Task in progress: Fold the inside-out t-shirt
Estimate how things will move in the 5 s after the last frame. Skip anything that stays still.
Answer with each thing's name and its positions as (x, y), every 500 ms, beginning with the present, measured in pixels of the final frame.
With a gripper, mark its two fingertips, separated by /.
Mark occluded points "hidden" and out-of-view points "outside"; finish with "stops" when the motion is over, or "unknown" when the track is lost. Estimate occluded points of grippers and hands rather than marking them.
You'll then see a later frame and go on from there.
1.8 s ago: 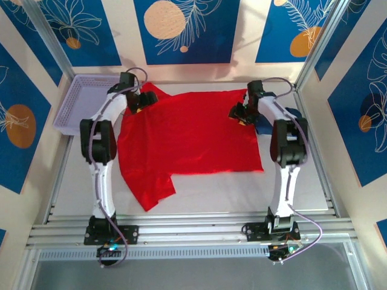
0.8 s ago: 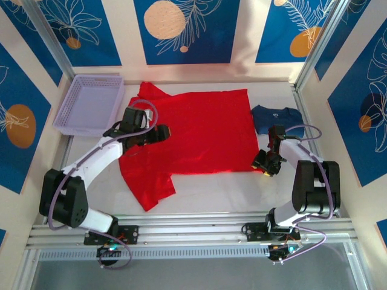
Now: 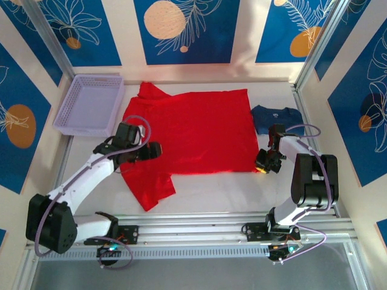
red t-shirt: (183, 138) (183, 138) (183, 138) (183, 138) (183, 135) (184, 131) (185, 127) (186, 126) stops
robot's left gripper: (142, 153)/(158, 150) (136, 192)/(148, 191) (138, 207)/(146, 205) (140, 207)/(140, 207) (134, 179)/(134, 179) (134, 149)/(134, 149) (130, 136)/(130, 136) (130, 134)/(130, 134) (129, 129)/(129, 129) (128, 128)/(128, 128) (132, 121)/(132, 121)
robot's right gripper: (260, 169)/(261, 170) (260, 166)/(260, 166) (259, 165)/(259, 165) (259, 165)/(259, 166) (259, 161)/(259, 161) (258, 145)/(259, 146) (257, 138)/(257, 138) (258, 133)/(258, 133) (255, 130)/(255, 130) (254, 127)/(255, 127) (252, 124)/(253, 124)

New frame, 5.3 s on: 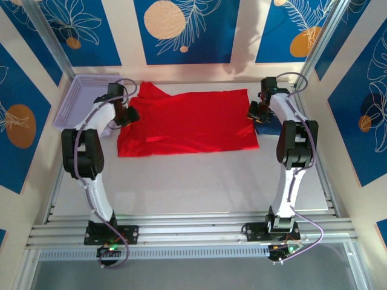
red t-shirt: (186, 123) (186, 123) (186, 123) (186, 123) (186, 123) (186, 123) (186, 123) (186, 123) (187, 124) (188, 131) (188, 142)
robot's left gripper: (131, 122)/(137, 119) (139, 139)/(149, 135) (145, 139)/(151, 137) (155, 120)/(157, 119) (149, 123)/(162, 121) (132, 128)/(144, 123) (139, 121)/(149, 117) (142, 111)/(152, 106) (136, 139)/(147, 134) (133, 154)/(144, 148) (130, 168)/(142, 162)
robot's right gripper: (250, 117)/(255, 119) (229, 126)/(236, 127) (212, 132)/(218, 132) (212, 132)/(218, 132) (216, 137)/(223, 138) (215, 138)/(222, 138) (215, 138)/(222, 138) (218, 137)/(225, 138) (238, 139)/(243, 140) (241, 152)/(246, 153) (226, 154)/(233, 155)

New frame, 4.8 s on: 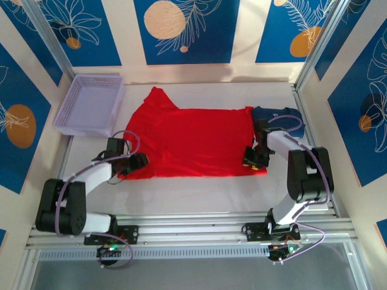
red t-shirt: (188, 141) (187, 142) (187, 142) (187, 142) (187, 142) (187, 142) (187, 142) (187, 142) (185, 149) stops
robot's left gripper: (135, 167)/(146, 161) (128, 159)/(141, 153) (129, 166)/(141, 160) (129, 169)/(141, 163) (129, 170)/(141, 164) (129, 169)/(141, 163) (130, 153)/(142, 147) (138, 161)/(149, 156) (130, 166)/(143, 161) (134, 129)/(148, 123) (134, 133)/(147, 128)
robot's right gripper: (245, 165)/(251, 167) (184, 143)/(191, 142) (159, 146)/(165, 146) (161, 143)/(162, 143) (169, 138)/(169, 138) (179, 140)/(185, 141) (226, 149)/(232, 151) (245, 161)/(251, 164) (244, 172)/(249, 175) (236, 130)/(244, 133) (232, 134)/(239, 136)

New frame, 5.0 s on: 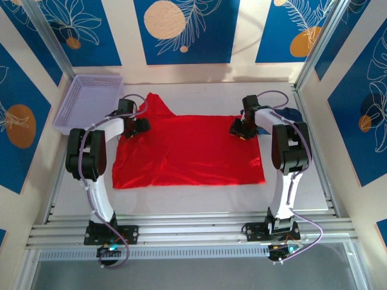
red t-shirt: (185, 149) (184, 151) (182, 153) (182, 153) (182, 155) (181, 161) (180, 164) stops
robot's left gripper: (134, 132)/(147, 127) (128, 139)/(140, 134) (127, 126)/(140, 120) (129, 138)/(141, 131) (133, 166)/(146, 160) (131, 179)/(143, 172) (128, 131)/(142, 124) (130, 110)/(144, 107) (131, 110)/(144, 106) (132, 106)/(145, 103) (138, 107)/(146, 105)
robot's right gripper: (232, 134)/(239, 136) (226, 139)/(233, 141) (227, 135)/(234, 137) (232, 143)/(239, 145) (235, 170)/(242, 173) (236, 181)/(242, 184) (235, 138)/(245, 142) (243, 118)/(252, 121) (245, 124)/(251, 126) (247, 126)/(247, 126) (247, 126)/(247, 126)

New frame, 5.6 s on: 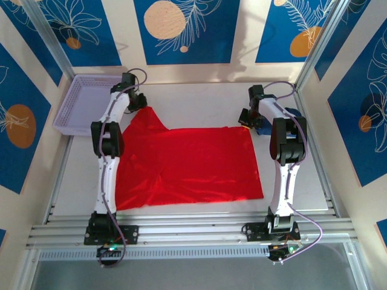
red t-shirt: (180, 164) (180, 163) (179, 162) (180, 170) (181, 174) (181, 175) stops
robot's left gripper: (143, 107)/(145, 106) (143, 105)/(143, 105) (133, 96)/(133, 96) (124, 129)/(124, 129) (121, 146)/(121, 146) (118, 157)/(118, 157) (119, 167)/(119, 167) (120, 174)/(120, 174) stops
robot's right gripper: (245, 126)/(246, 126) (245, 124)/(245, 124) (251, 117)/(251, 117) (255, 140)/(256, 140) (257, 146)/(257, 146) (258, 152)/(258, 152) (258, 160)/(258, 160) (251, 153)/(259, 156) (185, 169)/(193, 166) (140, 186)/(151, 168) (134, 181)/(145, 163)

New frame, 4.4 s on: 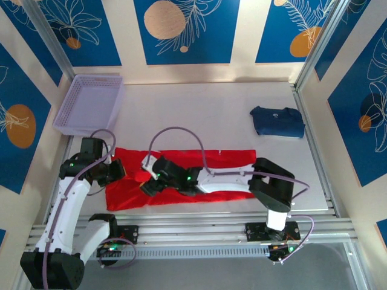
robot's left gripper: (122, 174)/(122, 174) (122, 174)/(122, 174) (122, 174)/(122, 174) (123, 175)/(123, 175) (122, 178)/(124, 178) (115, 178)/(127, 172) (114, 164)/(128, 155) (105, 168)/(124, 157) (106, 176)/(124, 164) (109, 176)/(127, 165) (116, 175)/(134, 167)
robot's right gripper: (143, 185)/(155, 169) (134, 183)/(144, 165) (143, 175)/(153, 163) (150, 176)/(156, 168) (156, 184)/(158, 181) (163, 199)/(167, 188) (154, 180)/(158, 175) (156, 183)/(161, 180) (160, 179)/(166, 175) (161, 176)/(167, 173) (161, 175)/(167, 172)

